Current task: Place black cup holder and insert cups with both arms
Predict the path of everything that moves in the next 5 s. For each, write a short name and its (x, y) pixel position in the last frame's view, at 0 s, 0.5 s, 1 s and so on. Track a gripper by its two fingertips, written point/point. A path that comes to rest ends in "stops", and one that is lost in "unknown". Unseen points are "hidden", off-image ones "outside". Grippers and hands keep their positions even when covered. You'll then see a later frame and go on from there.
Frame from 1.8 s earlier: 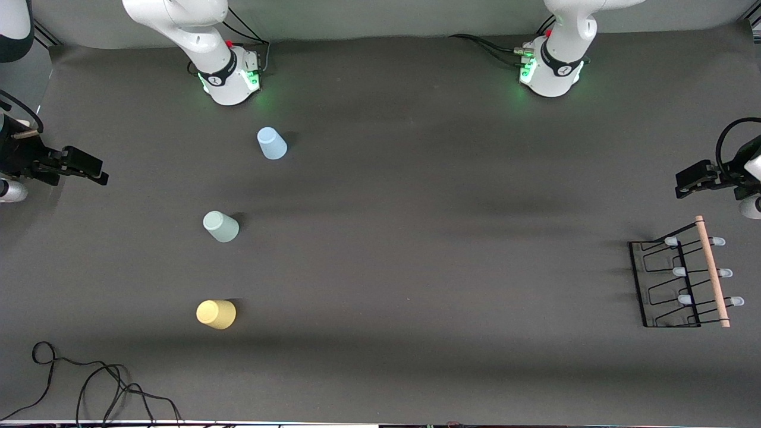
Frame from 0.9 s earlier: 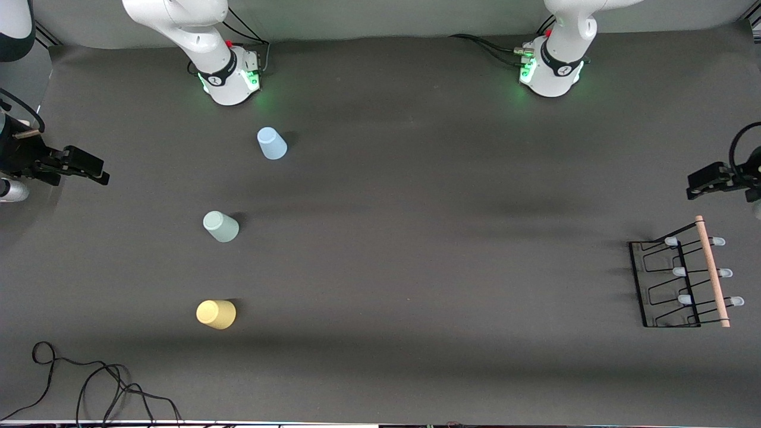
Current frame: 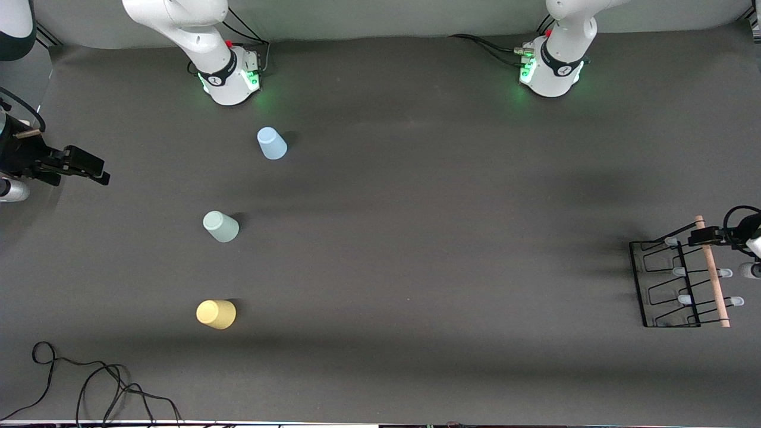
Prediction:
black wire cup holder with wooden handle: (683, 278) (683, 278) (682, 279) (673, 269) (626, 266) (536, 262) (451, 249) (385, 232) (357, 225) (342, 220) (334, 221)
robot's left gripper: (692, 242)/(732, 245) (691, 248)/(725, 253) (691, 249)/(711, 252) (693, 254)/(697, 254) (646, 249)/(650, 250) (541, 248)/(545, 248) (440, 238)/(444, 237) (378, 211)/(381, 211) (347, 203)/(350, 203) (332, 201)/(336, 201) (323, 198)/(330, 198)

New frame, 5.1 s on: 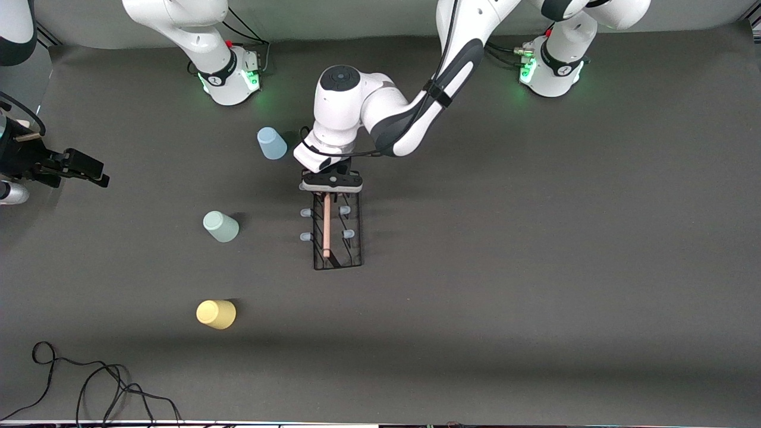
pale green cup: (221, 226) (221, 226) (221, 226) (221, 226) (221, 226) (221, 226) (215, 226) (172, 198) (212, 167) (274, 158) (297, 169)
robot's left gripper: (321, 199)/(333, 199) (312, 203)/(347, 204) (369, 223)/(410, 217) (495, 225)/(542, 222) (597, 213)/(645, 215) (650, 194)/(699, 198) (643, 193)/(691, 198) (650, 192)/(700, 196) (652, 193)/(703, 198) (652, 194)/(701, 198) (657, 194)/(708, 198)
robot's right gripper: (61, 183)/(106, 183) (72, 184)/(116, 183) (107, 176)/(145, 182) (155, 186)/(190, 185) (188, 218)/(220, 217) (202, 226)/(231, 223) (204, 226)/(225, 225) (154, 198)/(179, 199) (181, 161)/(203, 175) (273, 144)/(290, 162) (284, 158)/(299, 175)

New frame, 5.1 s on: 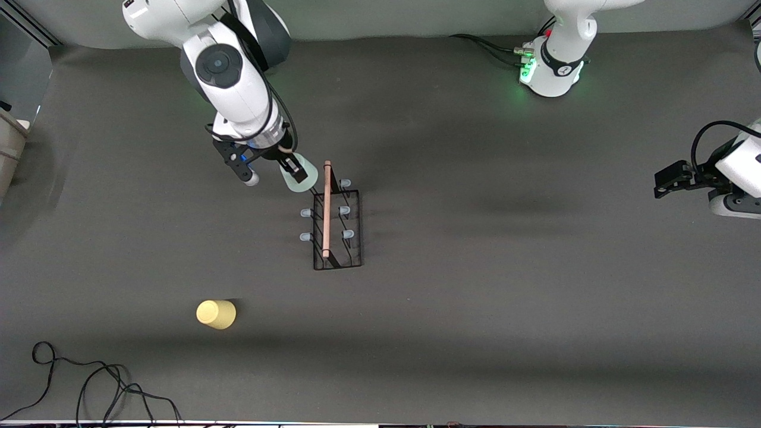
pale green cup: (298, 172) (304, 184) (307, 192) stops
yellow cup: (216, 314) (216, 314) (216, 314) (216, 314) (216, 314) (216, 314) (216, 314) (216, 314) (216, 314) (197, 304) (176, 264)
robot's right gripper: (286, 161)/(301, 179) (292, 173)/(306, 189) (297, 182)/(311, 199) (287, 172)/(308, 198) (214, 181)/(248, 202) (112, 249)/(153, 252) (153, 301)/(190, 299) (180, 313)/(214, 312) (196, 313)/(226, 312) (183, 310)/(207, 309) (147, 247)/(173, 252)

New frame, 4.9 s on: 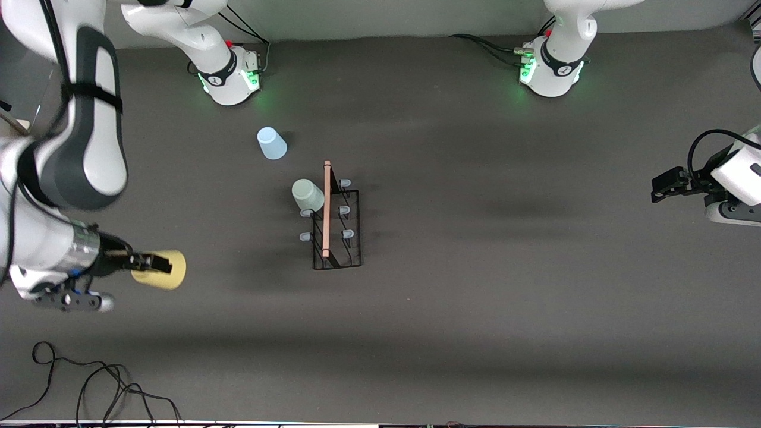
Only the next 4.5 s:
yellow cup: (159, 269) (229, 247) (298, 226) (303, 230) (306, 236) stops
robot's right gripper: (143, 265)/(169, 267) (220, 214)/(243, 229) (289, 212)/(308, 229) (286, 223)/(303, 240) (290, 229)/(307, 245) (295, 230)/(312, 247) (284, 216)/(310, 242) (228, 187)/(264, 207) (120, 181)/(161, 189) (57, 177)/(100, 178)

